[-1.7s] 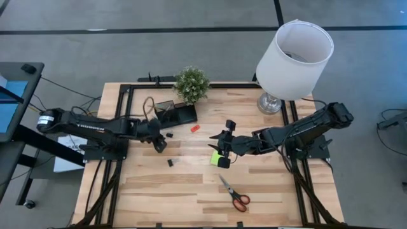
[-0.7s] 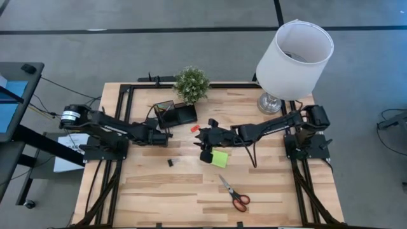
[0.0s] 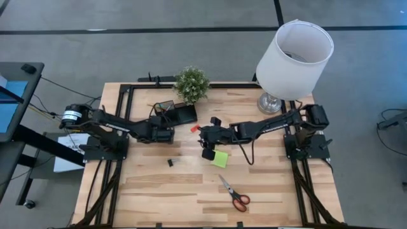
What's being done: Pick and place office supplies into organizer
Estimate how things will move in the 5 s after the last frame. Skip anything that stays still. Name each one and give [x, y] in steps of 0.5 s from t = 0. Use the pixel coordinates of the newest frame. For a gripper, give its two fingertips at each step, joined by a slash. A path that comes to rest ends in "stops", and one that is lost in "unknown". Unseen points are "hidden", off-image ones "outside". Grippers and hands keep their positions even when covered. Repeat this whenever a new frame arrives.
black desk organizer: [176, 114] [176, 114] [176, 114] [176, 114] [180, 114] [188, 114] [196, 114] stops
teal pen: hidden hidden hidden [155, 126] [156, 127] [157, 128] [158, 130] [172, 120] [186, 110] stops
yellow pencil: [156, 107] [156, 107] [156, 107] [156, 107] [162, 106] [170, 105] [179, 103] stops
robot's left gripper: [157, 128]/[162, 129] [158, 130]/[163, 130] [152, 133]/[157, 133] [153, 142]/[158, 142] [153, 141]/[158, 142] [154, 142]/[157, 142] [153, 144]/[153, 145] [156, 140]/[156, 140] [156, 119]/[157, 119] [168, 109]/[168, 109] [177, 103]/[177, 105]

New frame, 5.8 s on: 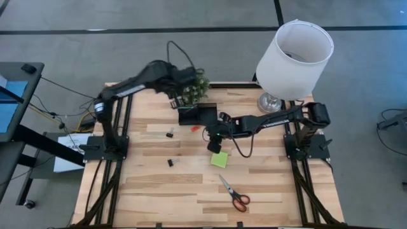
robot's left gripper: [172, 86]/[174, 90] [139, 92]/[143, 95] [157, 124]/[160, 126] [161, 128]/[165, 129] [168, 127]/[173, 130] [166, 132]/[171, 134] [168, 132]/[173, 134] [168, 134]/[173, 136] [170, 130]/[175, 132] [169, 131]/[174, 133] [168, 133]/[174, 135]
robot's right gripper: [208, 136]/[210, 131] [214, 135]/[216, 130] [218, 135]/[220, 131] [217, 133]/[219, 128] [215, 127]/[217, 122] [219, 121]/[221, 117] stops

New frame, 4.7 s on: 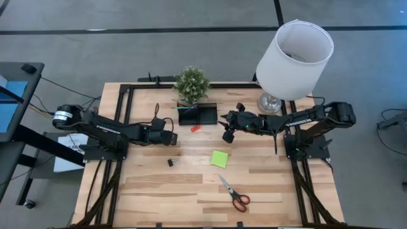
robot's left gripper: [167, 132]/[173, 133] [167, 132]/[175, 133] [164, 134]/[177, 136] [165, 134]/[180, 136] [163, 133]/[178, 134] [164, 133]/[178, 134] [167, 133]/[175, 134] [169, 134]/[174, 134] [171, 130]/[176, 130] [176, 120]/[182, 121] [184, 116]/[189, 116]

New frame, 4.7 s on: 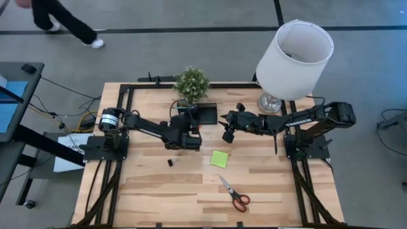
robot's left gripper: [179, 118]/[184, 118] [182, 115]/[190, 115] [180, 117]/[193, 119] [174, 131]/[186, 138] [168, 142]/[179, 151] [173, 149]/[184, 159] [176, 148]/[184, 160] [167, 143]/[178, 155] [171, 150]/[176, 164] [167, 144]/[173, 157] [167, 143]/[174, 155]

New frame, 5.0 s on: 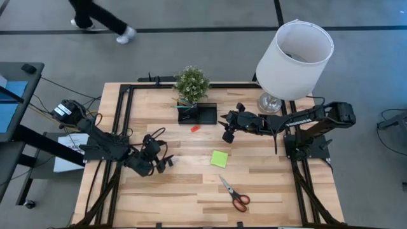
black binder clip: [171, 163] [171, 163] [171, 163] [171, 163] [171, 163] [171, 163] [173, 156] [178, 138] [182, 128] [185, 130] [188, 131]
robot's left gripper: [167, 143]/[174, 155] [168, 143]/[174, 155] [173, 151]/[177, 165] [171, 156]/[175, 170] [170, 155]/[176, 168] [170, 157]/[176, 169] [173, 158]/[176, 162] [179, 139]/[182, 143] [184, 118]/[187, 122] [188, 115]/[193, 121] [189, 120]/[193, 126]

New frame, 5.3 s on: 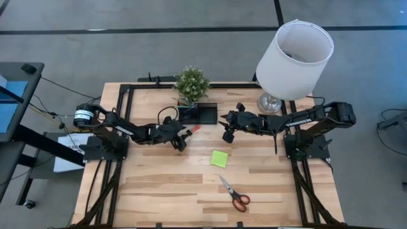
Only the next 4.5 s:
black binder clip: [190, 132] [190, 132] [191, 132] [192, 131] [191, 123] [189, 116] stops
robot's left gripper: [187, 127]/[191, 134] [187, 130]/[191, 136] [190, 131]/[194, 136] [191, 131]/[194, 135] [194, 126]/[197, 130] [187, 115]/[190, 119] [185, 112]/[191, 120] [188, 118]/[193, 125] [193, 133]/[195, 140] [187, 132]/[190, 139]

